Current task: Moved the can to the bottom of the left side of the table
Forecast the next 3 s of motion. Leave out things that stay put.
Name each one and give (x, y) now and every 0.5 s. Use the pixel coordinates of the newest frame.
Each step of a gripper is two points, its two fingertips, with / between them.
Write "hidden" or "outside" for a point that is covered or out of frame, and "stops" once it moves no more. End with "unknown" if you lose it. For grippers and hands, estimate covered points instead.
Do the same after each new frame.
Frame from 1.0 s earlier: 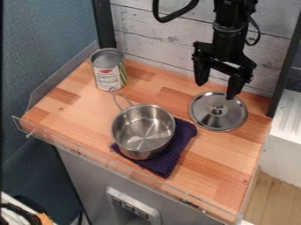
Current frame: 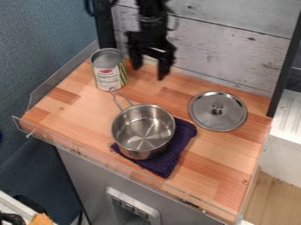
green and white can: (109, 70) (109, 70) (109, 70) (110, 67) (104, 78) (90, 94) (75, 105)
black robot gripper: (136, 69)/(161, 79) (130, 54)/(153, 63) (126, 47)/(149, 57) (118, 56)/(139, 65) (108, 70)/(130, 81) (93, 86)/(116, 97) (76, 98)/(102, 108)

